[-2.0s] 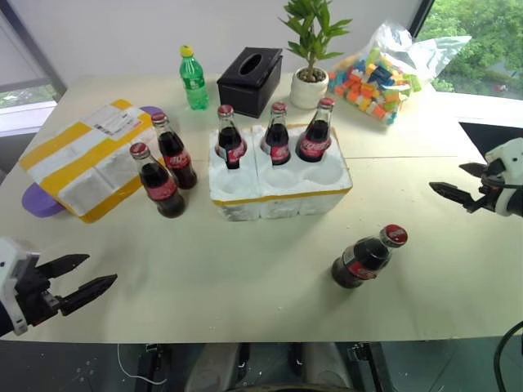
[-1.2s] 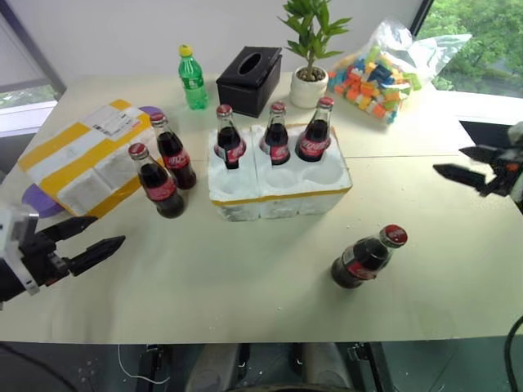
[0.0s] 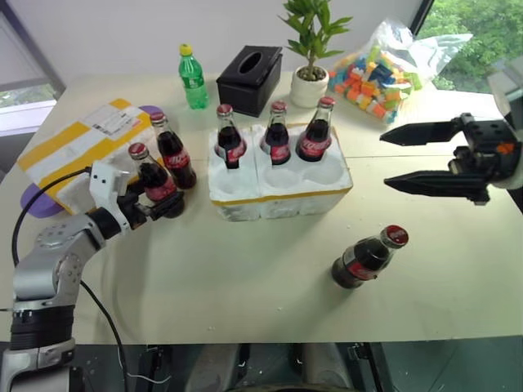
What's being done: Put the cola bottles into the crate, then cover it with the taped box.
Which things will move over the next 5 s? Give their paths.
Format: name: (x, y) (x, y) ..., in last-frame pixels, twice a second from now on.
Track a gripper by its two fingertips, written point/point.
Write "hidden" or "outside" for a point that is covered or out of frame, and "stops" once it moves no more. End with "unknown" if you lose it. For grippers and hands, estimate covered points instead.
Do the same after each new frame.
glass cola bottle: (159, 182) (165, 187) (170, 145) (250, 121) (288, 138) (287, 153) (288, 162) stops
glass cola bottle: (175, 154) (175, 154) (175, 154) (175, 153) (177, 152) (177, 152) (179, 151) (184, 149) (181, 149) (181, 149) (173, 136)
white foam box with yellow tape: (96, 159) (96, 157) (96, 157) (96, 157) (96, 157) (96, 157) (98, 156) (106, 153) stops
left gripper: (157, 179)/(184, 194) (162, 186)/(184, 200) (173, 145)/(195, 177) (253, 126)/(268, 152) (293, 136)/(304, 158) (272, 128)/(287, 156) (216, 125)/(236, 150) (163, 142)/(191, 155) (163, 145)/(191, 157) (177, 145)/(205, 154) (178, 135)/(202, 146)
right gripper: (379, 138)/(382, 181) (375, 140)/(378, 181) (368, 145)/(369, 185) (368, 149)/(365, 189) (371, 152)/(364, 190) (368, 147)/(359, 181) (361, 142)/(353, 175) stops

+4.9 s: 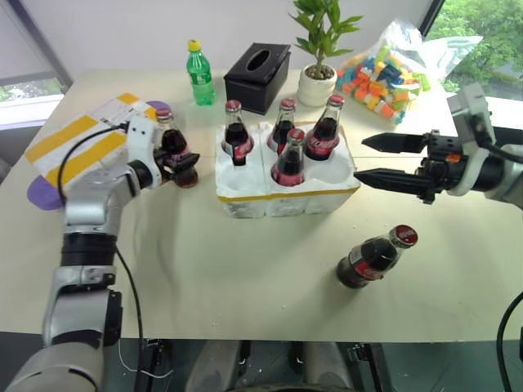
glass cola bottle: (177, 151) (173, 97) (227, 127) (236, 149) (237, 164) (239, 165) (241, 167) (241, 167) (241, 167) (241, 167) (236, 167)
glass cola bottle: (376, 259) (376, 259) (376, 259) (376, 259) (374, 258) (373, 257) (376, 258) (376, 258) (410, 192) (373, 139) (339, 157)
left gripper: (177, 147)/(200, 155) (191, 104)/(214, 123) (239, 128)/(257, 148) (244, 145)/(258, 168) (234, 153)/(243, 183) (214, 184)/(213, 224) (216, 196)/(210, 238) (217, 194)/(211, 237) (219, 190)/(215, 233) (224, 179)/(223, 220) (222, 171)/(224, 212)
right gripper: (361, 142)/(352, 174) (361, 141)/(352, 174) (363, 146)/(354, 179) (368, 146)/(356, 177) (385, 157)/(368, 186) (407, 233)/(390, 264) (389, 246)/(372, 275) (373, 247)/(353, 271) (396, 175)/(383, 198) (365, 127)/(349, 141) (338, 138)/(319, 159)

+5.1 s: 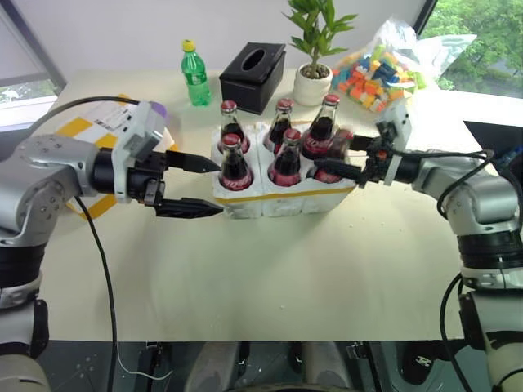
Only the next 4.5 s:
white foam box with yellow tape: (98, 155) (94, 158) (102, 155) (105, 154) (140, 100) (183, 33) (272, 49) (281, 110) (282, 132) (282, 137)
left gripper: (221, 169)/(224, 210) (175, 158)/(193, 196) (20, 188)/(51, 219) (39, 185)/(54, 202) (66, 119)/(80, 136) (92, 39)/(107, 59) (156, 60)/(164, 81) (188, 111)/(192, 131) (173, 140)/(182, 175) (141, 155)/(159, 196)
right gripper: (333, 140)/(313, 163) (375, 138)/(363, 168) (399, 129)/(392, 159) (404, 129)/(396, 159) (421, 136)/(410, 163) (436, 144)/(422, 168) (445, 147)/(429, 170) (451, 146)/(434, 166) (445, 149)/(428, 169) (440, 152)/(423, 172)

